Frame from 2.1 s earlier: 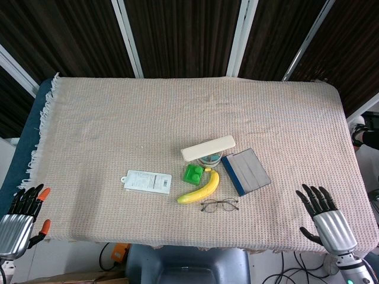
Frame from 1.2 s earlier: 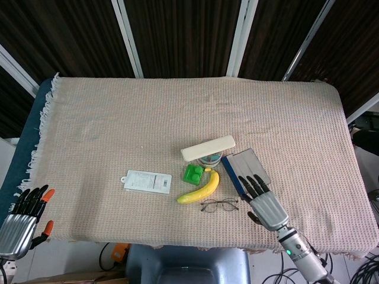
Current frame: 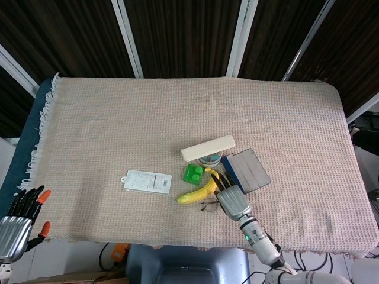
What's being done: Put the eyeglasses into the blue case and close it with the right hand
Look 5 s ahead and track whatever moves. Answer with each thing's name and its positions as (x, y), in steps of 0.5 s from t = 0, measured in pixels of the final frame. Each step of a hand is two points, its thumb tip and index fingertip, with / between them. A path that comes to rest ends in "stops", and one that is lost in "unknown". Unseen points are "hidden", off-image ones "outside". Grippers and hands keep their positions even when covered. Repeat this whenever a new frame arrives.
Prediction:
wire-frame eyeglasses: (220, 205) (222, 205) (223, 198) (238, 185) (262, 166) (260, 170) (254, 172) (248, 172) stops
right robot hand: (220, 203)/(215, 192) (220, 202)/(216, 192) (224, 197)/(218, 188) (237, 187)/(231, 177) (259, 169)/(254, 161) (256, 173)/(250, 165) (249, 174)/(243, 166) (241, 171)/(234, 164) (254, 169)/(248, 160) (265, 167)/(260, 157) (260, 167)/(255, 159)

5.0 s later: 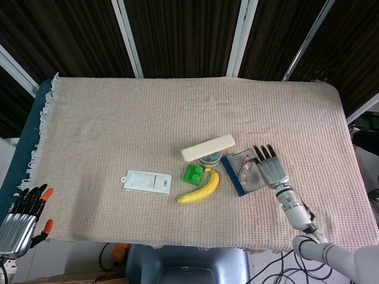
wire-frame eyeglasses: (245, 171) (242, 172) (240, 174) (239, 175) (239, 176) (239, 176) (241, 177) (239, 180) (237, 182) stops
blue glasses case: (246, 172) (246, 172) (246, 172) (246, 172) (246, 172) (246, 172) (248, 174) (247, 180) (244, 185) stops
right robot hand: (260, 167)/(255, 159) (253, 167)/(247, 159) (245, 169)/(238, 160) (247, 169)/(240, 159) (253, 164)/(246, 153) (246, 159)/(240, 149) (253, 159)/(248, 150) (261, 167)/(256, 159) (267, 181)/(259, 170) (268, 194)/(256, 176) (261, 198)/(249, 183)

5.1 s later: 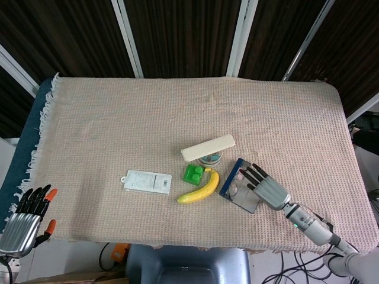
wire-frame eyeglasses: (236, 182) (236, 182) (232, 180) (234, 179) (234, 179) (233, 179) (235, 182) (245, 195) (243, 196) (236, 192) hidden
blue glasses case: (243, 186) (243, 186) (239, 183) (237, 180) (238, 181) (239, 181) (240, 185) (249, 198) (247, 199) (240, 191) (237, 189)
right robot hand: (259, 199)/(248, 185) (258, 199)/(247, 183) (255, 196)/(245, 182) (249, 189)/(240, 179) (249, 189)/(241, 180) (250, 189)/(243, 181) (252, 193)/(245, 185) (260, 207)/(254, 198) (259, 211)/(248, 198) (249, 201)/(239, 188) (242, 193)/(233, 179)

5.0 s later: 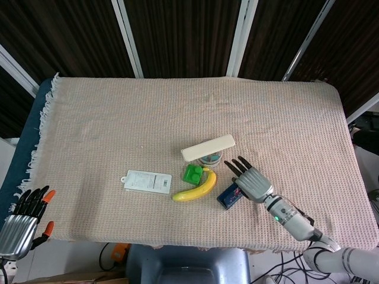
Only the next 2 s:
right robot hand: (242, 193)/(233, 179) (237, 189)/(227, 176) (234, 184)/(222, 169) (267, 199)/(258, 173) (307, 218)/(304, 182)

